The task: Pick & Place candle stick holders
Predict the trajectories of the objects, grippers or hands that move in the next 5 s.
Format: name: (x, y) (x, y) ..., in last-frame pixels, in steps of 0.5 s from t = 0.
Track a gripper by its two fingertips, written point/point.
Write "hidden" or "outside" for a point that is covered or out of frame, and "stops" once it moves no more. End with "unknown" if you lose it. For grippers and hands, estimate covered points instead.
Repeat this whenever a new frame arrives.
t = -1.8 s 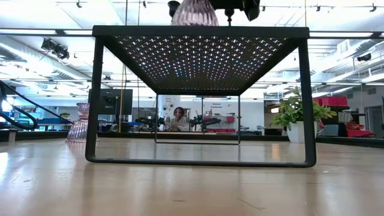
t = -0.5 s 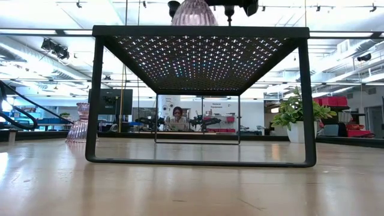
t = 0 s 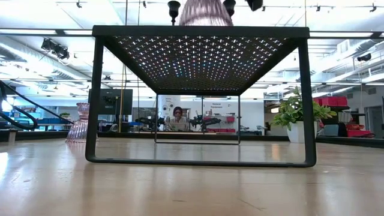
pink ribbed glass candle holder: (205, 5) (196, 7) (195, 9) (195, 15) stops
robot's left gripper: outside outside outside outside outside outside outside outside (123, 44)/(124, 41) (103, 67)/(107, 66) (83, 98)/(87, 99)
robot's right gripper: outside outside outside outside outside outside outside outside/(300, 7) outside/(303, 13) stops

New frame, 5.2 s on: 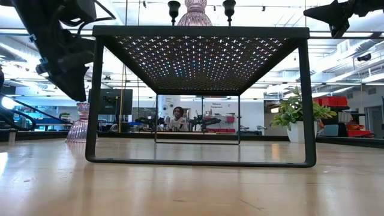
pink ribbed glass candle holder: (82, 123) (82, 123) (82, 123) (82, 123) (82, 123) (81, 122) (73, 100) (91, 32) hidden hidden hidden
robot's left gripper: (79, 101)/(84, 102) (74, 104)/(79, 104) (69, 103)/(74, 104) (74, 103)/(87, 106) (81, 112)/(94, 116) (83, 114)/(91, 117) (77, 93)/(82, 95) (100, 15)/(100, 5) outside outside outside
robot's right gripper: outside/(304, 13) outside/(304, 14) outside/(303, 14) outside/(304, 14) outside/(304, 14) outside/(304, 15) outside/(304, 16) outside/(303, 6) outside outside outside

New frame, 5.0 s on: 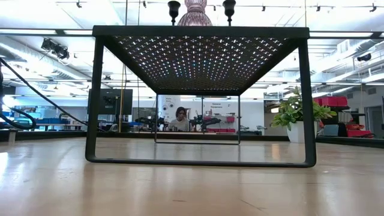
pink ribbed glass candle holder: (195, 15) (195, 15) (195, 15) (195, 15) (195, 15) (195, 15) (195, 15) (195, 15) (210, 12) (220, 11) (220, 11)

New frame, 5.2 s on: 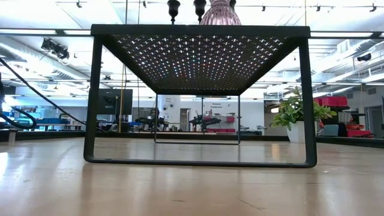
pink ribbed glass candle holder: (220, 11) (220, 11) (220, 11) (215, 12) (206, 14) (205, 14) (205, 14) (203, 15) (196, 15) stops
pink ribbed glass candle holder: hidden hidden hidden (274, 4) (263, 6) (260, 8) (259, 9) (256, 9) (246, 10) stops
robot's left gripper: outside outside outside (105, 10)/outside (94, 29)/(86, 17) (90, 20)/(81, 6) (91, 20)/(81, 5) (91, 20)/(82, 5) (87, 16)/(76, 1) (81, 12)/outside (81, 12)/outside
robot's right gripper: outside outside outside outside (238, 3)/(241, 14) (239, 6)/(242, 17) (239, 9)/(242, 19) (237, 11)/(241, 21) (231, 16)/(235, 26) (232, 13)/(237, 25) (233, 4)/(238, 21)

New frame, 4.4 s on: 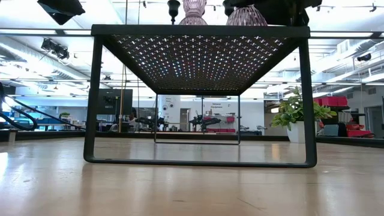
robot's left gripper: (81, 12)/outside (81, 12)/outside (81, 12)/outside (81, 12)/outside (80, 12)/outside (77, 11)/outside (58, 10)/outside (20, 27)/(10, 2) (10, 43)/(3, 22) outside outside
robot's right gripper: (231, 15)/(236, 27) (233, 5)/(237, 21) (232, 3)/(238, 21) outside/(239, 16) outside/(240, 15) outside/(249, 2) outside outside outside outside outside

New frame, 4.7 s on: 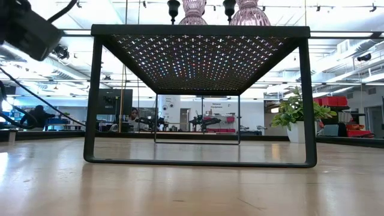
robot's left gripper: outside outside outside outside outside outside outside outside outside outside (6, 116)/outside

